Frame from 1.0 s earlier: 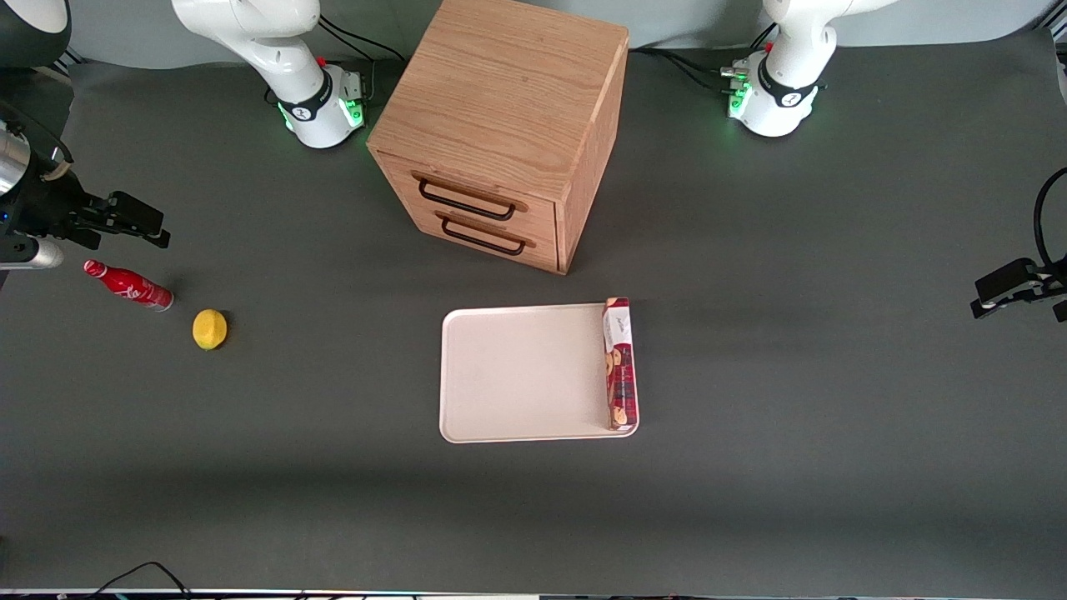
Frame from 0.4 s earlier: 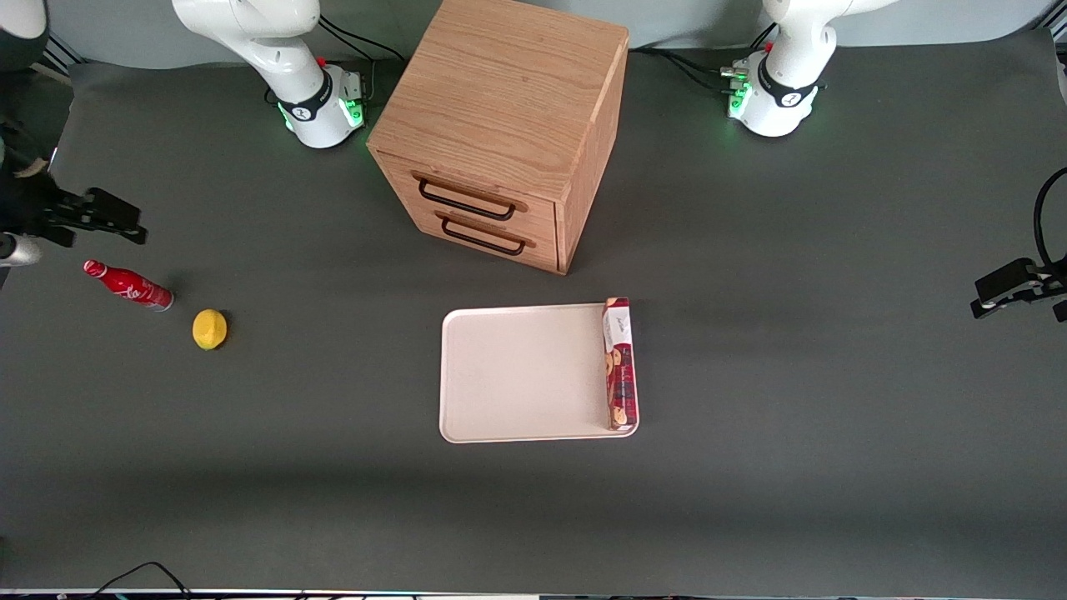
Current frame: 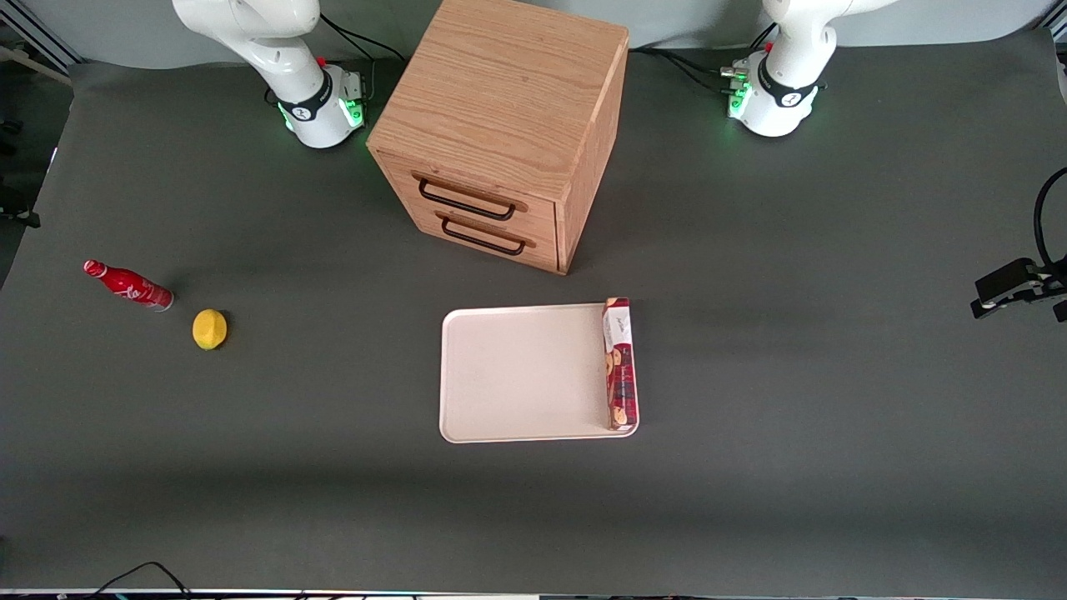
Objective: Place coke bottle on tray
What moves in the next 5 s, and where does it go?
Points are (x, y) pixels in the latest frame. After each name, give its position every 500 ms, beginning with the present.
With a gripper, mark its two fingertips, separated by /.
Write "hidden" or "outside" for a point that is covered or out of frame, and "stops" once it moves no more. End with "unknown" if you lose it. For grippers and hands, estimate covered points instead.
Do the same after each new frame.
red coke bottle: (132, 287) (132, 287) (132, 287) (132, 287) (132, 287) (133, 287) (136, 287) (112, 284) (95, 289) (228, 311) (379, 337)
gripper: outside/(38, 222) (20, 280)/(72, 258) (61, 290)/(108, 269) (86, 284)/(125, 266) (86, 278)/(120, 263) (99, 275)/(117, 267) (101, 274)/(116, 267) (83, 274)/(99, 266) (39, 269)/(60, 260) (176, 281)/(199, 274) (363, 318)/(383, 318)

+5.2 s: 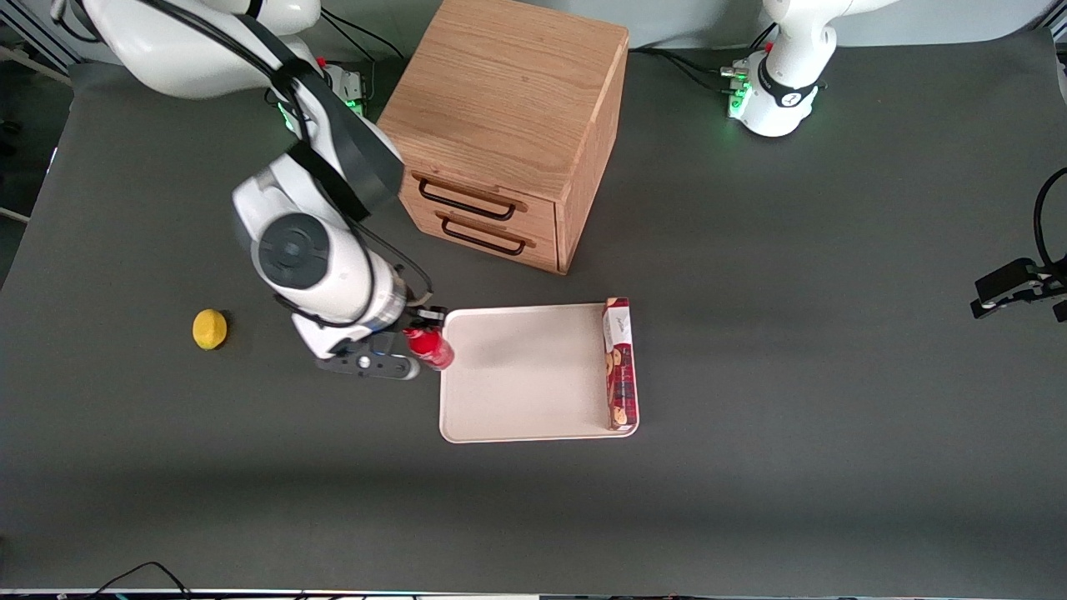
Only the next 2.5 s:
red coke bottle: (430, 347) (440, 351) (450, 355) (458, 358) stops
gripper: (410, 324)/(429, 326) (439, 338)/(457, 340) (437, 344)/(460, 347) (385, 343)/(440, 352) (157, 261)/(228, 269) (109, 256)/(175, 262)

